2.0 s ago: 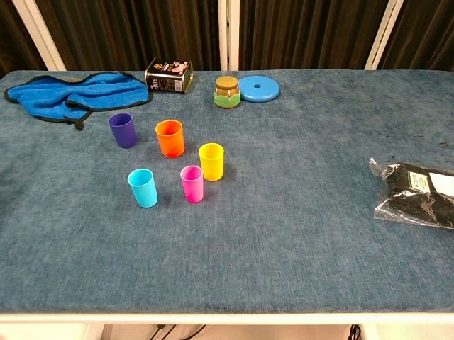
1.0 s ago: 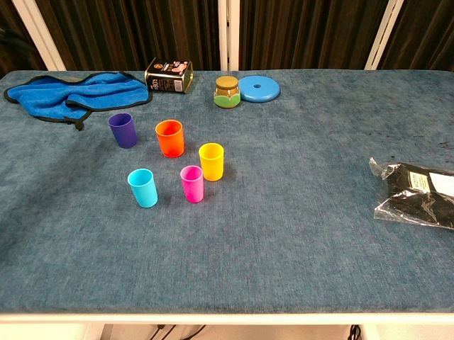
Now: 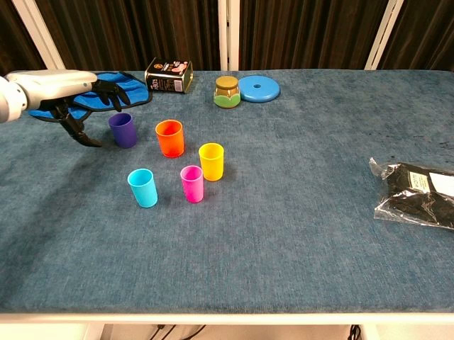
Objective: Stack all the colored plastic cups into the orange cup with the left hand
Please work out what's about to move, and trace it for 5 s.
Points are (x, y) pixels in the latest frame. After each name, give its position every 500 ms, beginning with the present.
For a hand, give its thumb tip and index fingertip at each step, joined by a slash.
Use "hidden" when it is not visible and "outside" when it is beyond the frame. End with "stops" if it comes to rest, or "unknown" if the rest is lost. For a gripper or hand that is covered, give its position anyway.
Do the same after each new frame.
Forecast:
purple plastic cup: (123, 130) (123, 130) (123, 125) (141, 86) (155, 105) (162, 110) (164, 115) (170, 137) (170, 137) (170, 137) hidden
white and black robot hand: (101, 145)/(129, 103) (112, 141)/(131, 118) (117, 132)/(131, 112) (133, 96)/(147, 68) (148, 113)/(160, 89) (156, 118)/(170, 96) (158, 123)/(171, 100) (156, 127)/(174, 101) (176, 123)/(199, 91) (199, 157)/(231, 125) (203, 163)/(233, 134)

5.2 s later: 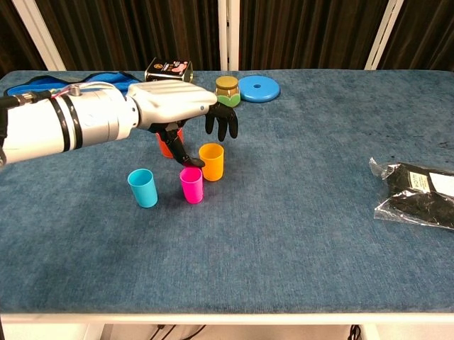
yellow plastic cup: (211, 161) (211, 161) (209, 159) (189, 125) (167, 112) (167, 131) (170, 136) stops
pink plastic cup: (192, 185) (180, 216) stops
white and black robot hand: (204, 165)/(234, 137) (204, 169)/(231, 146) (206, 167)/(221, 147) (186, 133)/(199, 113) (165, 119)/(176, 100) (162, 129)/(183, 99) (109, 129)/(139, 84) (57, 137)/(91, 84) (69, 179)/(107, 128) (104, 202)/(139, 158) (120, 205)/(148, 169)

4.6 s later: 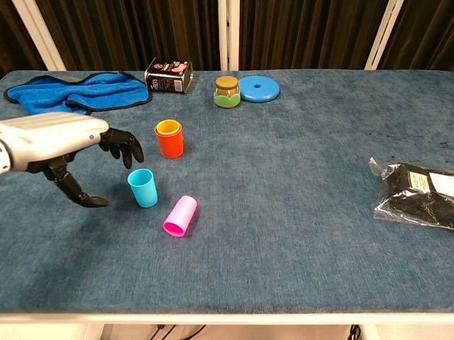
light blue plastic cup: (143, 188) (143, 188) (143, 188) (140, 179) (143, 135) (156, 110) (162, 114) (167, 126) (169, 135) stops
white and black robot hand: (108, 203)/(141, 161) (123, 205)/(150, 171) (131, 201)/(150, 174) (135, 189)/(148, 167) (138, 144)/(150, 120) (154, 118)/(162, 95) (161, 122)/(168, 100) (160, 125)/(165, 105) (134, 132)/(151, 96) (96, 191)/(132, 122) (133, 212)/(164, 125)

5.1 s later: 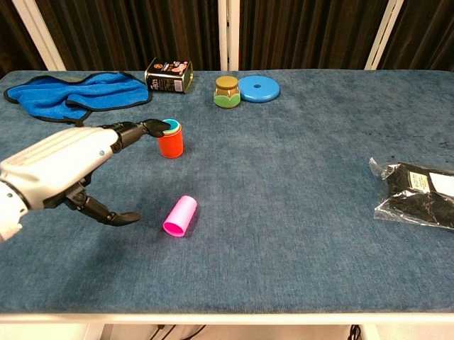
pink plastic cup: (180, 216) (180, 216) (180, 216) (184, 213) (187, 207) (190, 200) (194, 190) stops
white and black robot hand: (140, 217)/(170, 126) (154, 229)/(179, 138) (168, 231)/(192, 140) (177, 217)/(196, 127) (187, 203)/(205, 113) (193, 193)/(216, 106) (197, 180)/(219, 93) (186, 166)/(208, 76) (153, 202)/(194, 118) (173, 214)/(213, 148) (191, 202)/(214, 169)

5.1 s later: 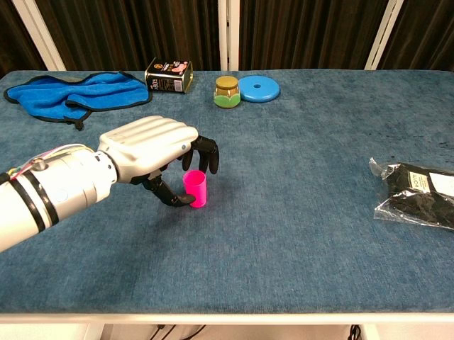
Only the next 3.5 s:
pink plastic cup: (195, 188) (196, 182) (159, 109) (162, 103) (162, 112) (164, 125) (170, 135) (170, 135)
white and black robot hand: (194, 198)/(214, 173) (199, 191)/(209, 170) (162, 118)/(169, 98) (166, 110)/(171, 91) (166, 117)/(171, 100) (158, 115)/(171, 76) (149, 103)/(175, 31) outside

